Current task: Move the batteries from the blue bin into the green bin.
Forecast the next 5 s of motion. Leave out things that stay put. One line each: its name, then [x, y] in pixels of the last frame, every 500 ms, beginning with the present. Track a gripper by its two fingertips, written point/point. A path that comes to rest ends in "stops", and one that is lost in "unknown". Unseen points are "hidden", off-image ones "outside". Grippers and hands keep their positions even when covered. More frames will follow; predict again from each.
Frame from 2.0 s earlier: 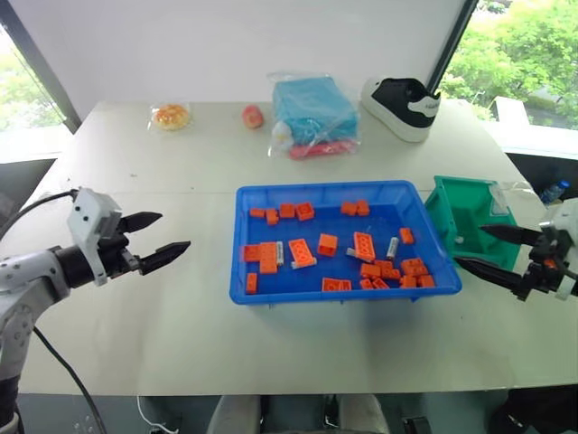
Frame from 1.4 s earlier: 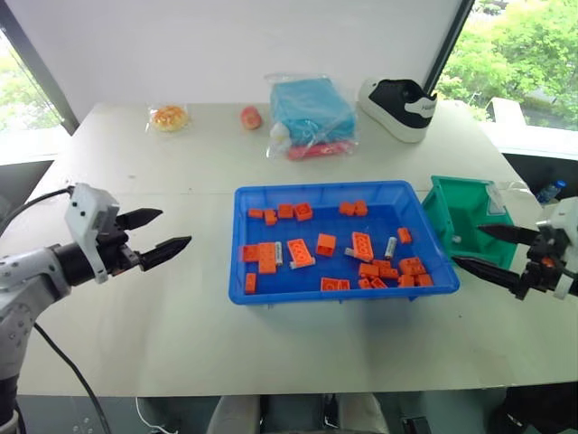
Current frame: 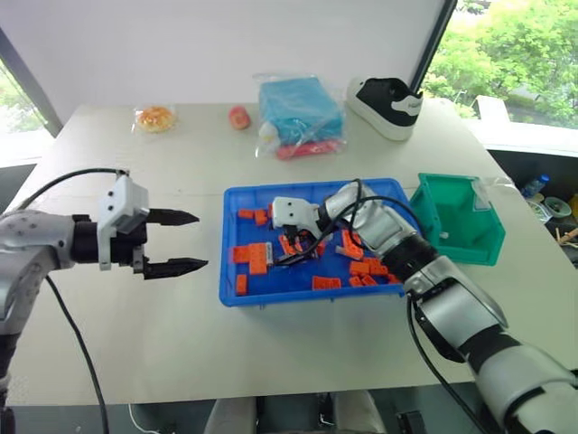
gray battery: [269, 253] [265, 253] [308, 226] [363, 192] [444, 186] [443, 212] hidden [451, 212] stops
gray battery: [291, 259] [286, 259] [290, 259] [295, 259] [290, 258] [291, 258] [294, 259] [295, 259] [295, 259] [333, 231] [398, 184]
square orange brick: [317, 244] [312, 243] [314, 244] [317, 244] [312, 242] [313, 242] [315, 243] [317, 240] hidden hidden [323, 217]
left gripper: [200, 220]/[209, 262] [206, 215]/[214, 258] [210, 215]/[218, 257] [215, 215]/[223, 257] [225, 212]/[231, 254] [230, 212]/[236, 254] stops
right gripper: [275, 263]/[274, 230] [270, 264]/[268, 233] [306, 239]/[311, 211] [355, 205]/[367, 179] [433, 198]/[452, 174] [423, 211]/[440, 186] [328, 242]/[334, 204] [302, 275]/[308, 240] [295, 272]/[300, 244] [334, 241]/[340, 220] [401, 189]/[407, 181]

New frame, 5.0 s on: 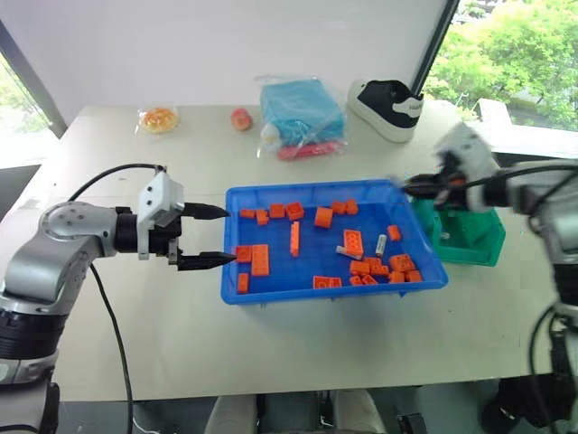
gray battery: [398, 184] [440, 210] hidden hidden hidden hidden [440, 208] hidden hidden hidden hidden
long orange brick: [353, 243] [349, 242] [353, 243] [352, 243] [350, 243] [346, 242] [346, 242] [322, 244] [325, 245] stops
left gripper: [230, 214]/[237, 258] [241, 208]/[248, 251] [239, 210]/[247, 253] [235, 217]/[243, 260] [236, 217]/[244, 260] [238, 215]/[247, 259] [240, 216]/[247, 259] [239, 210]/[247, 252] stops
right gripper: [401, 189]/[407, 181] [420, 200]/[446, 174] [359, 218]/[368, 187] [333, 207]/[332, 198] [327, 215]/[324, 209] [331, 224]/[327, 218] [327, 236]/[324, 230] [308, 219]/[306, 213] [318, 239]/[320, 222] [335, 269]/[341, 238] [337, 273]/[346, 243]

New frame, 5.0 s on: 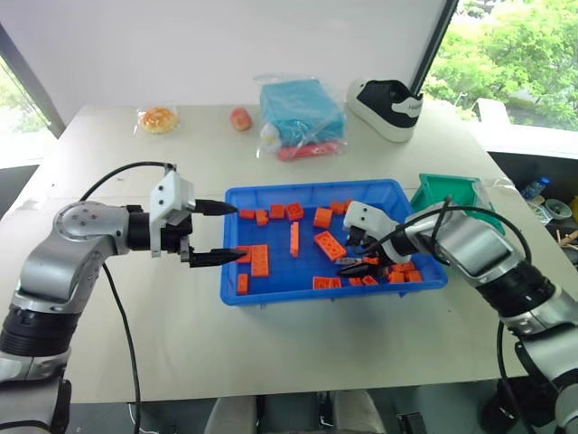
gray battery: [348, 260] [336, 263] [381, 247] [435, 238] [453, 241] hidden hidden hidden hidden hidden hidden
gray battery: hidden hidden hidden [377, 243] [383, 246] [380, 245] [379, 245] [378, 246] [360, 241] [352, 241] [354, 242]
small orange brick: [370, 260] [367, 252] hidden [364, 251] [370, 254] [366, 253] [365, 252] [363, 251] [356, 247] [345, 248] [346, 248]
left gripper: [238, 210]/[247, 253] [238, 210]/[247, 253] [242, 209]/[251, 252] [247, 207]/[255, 252] [246, 214]/[255, 258] [241, 211]/[250, 255] [241, 211]/[250, 255] [243, 208]/[252, 253] [247, 206]/[256, 251] [253, 203]/[261, 248] [249, 211]/[257, 255]
right gripper: [337, 273]/[346, 243] [332, 266]/[336, 257] [373, 224]/[385, 211] [423, 184]/[444, 165] [364, 209]/[372, 203] [379, 223]/[378, 216] [375, 235]/[373, 228] [367, 246]/[365, 238] [361, 236]/[357, 227] [356, 228]/[350, 220] [352, 237]/[345, 229]

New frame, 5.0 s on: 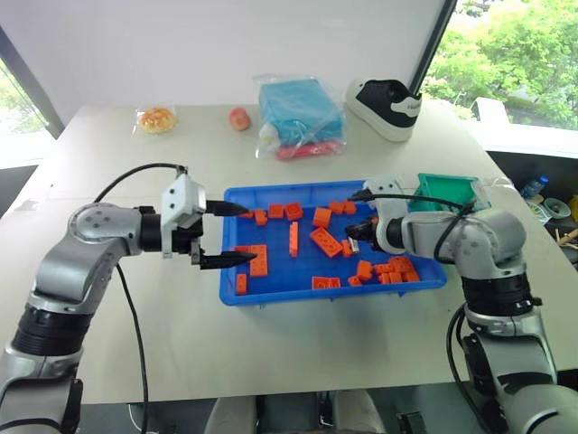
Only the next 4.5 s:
gray battery: [354, 242] [354, 243] [356, 244] [389, 245] [395, 246] [395, 248] [391, 250] [380, 248] [375, 236] [379, 196]
left gripper: [249, 211]/[257, 255] [247, 207]/[256, 252] [247, 203]/[256, 249] [250, 203]/[259, 248] [253, 204]/[262, 248] [256, 205]/[264, 250] [257, 205]/[265, 250] [256, 203]/[264, 248] stops
right gripper: [352, 237]/[345, 229] [350, 244]/[344, 236] [353, 247]/[348, 241] [370, 233]/[364, 224] [386, 239]/[378, 228] [382, 251]/[374, 240] [373, 260]/[365, 249] [367, 258]/[361, 248] [376, 249]/[371, 242] [380, 209]/[376, 202]

